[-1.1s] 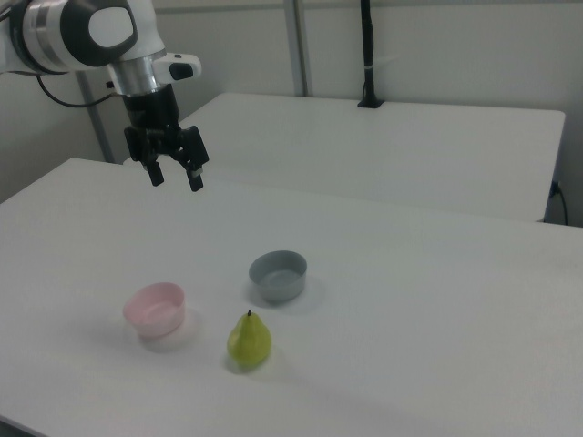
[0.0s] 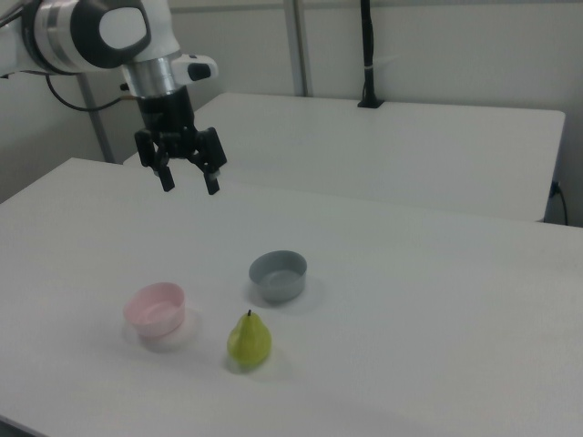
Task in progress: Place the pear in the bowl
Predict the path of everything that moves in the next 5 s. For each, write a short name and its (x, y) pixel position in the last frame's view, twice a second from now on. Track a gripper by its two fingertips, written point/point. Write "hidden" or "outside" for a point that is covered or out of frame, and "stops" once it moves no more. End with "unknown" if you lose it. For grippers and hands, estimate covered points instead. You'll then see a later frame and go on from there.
green pear: (250, 341) (250, 341) (250, 341) (250, 341) (251, 342) (252, 343) (230, 319) (204, 291) (175, 281) (153, 284) (155, 294)
gripper: (213, 192)/(172, 190) (246, 242)/(199, 240) (258, 308)/(211, 306) (273, 340)/(228, 338) (272, 345)/(235, 344) (272, 345)/(235, 344) (271, 325)/(234, 323) (237, 293)/(201, 293) (177, 277)/(145, 279) (170, 288)/(139, 289) (171, 293)/(138, 295)

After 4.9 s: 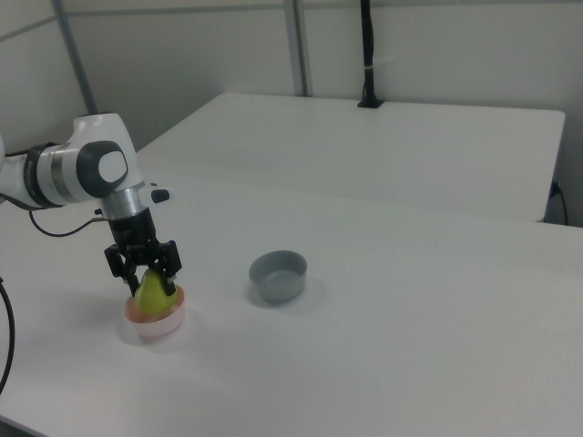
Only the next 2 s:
gripper: (170, 294)/(139, 295) (172, 289)/(135, 290) (174, 252)/(137, 253) (196, 195)/(159, 190) (206, 174)/(167, 168)

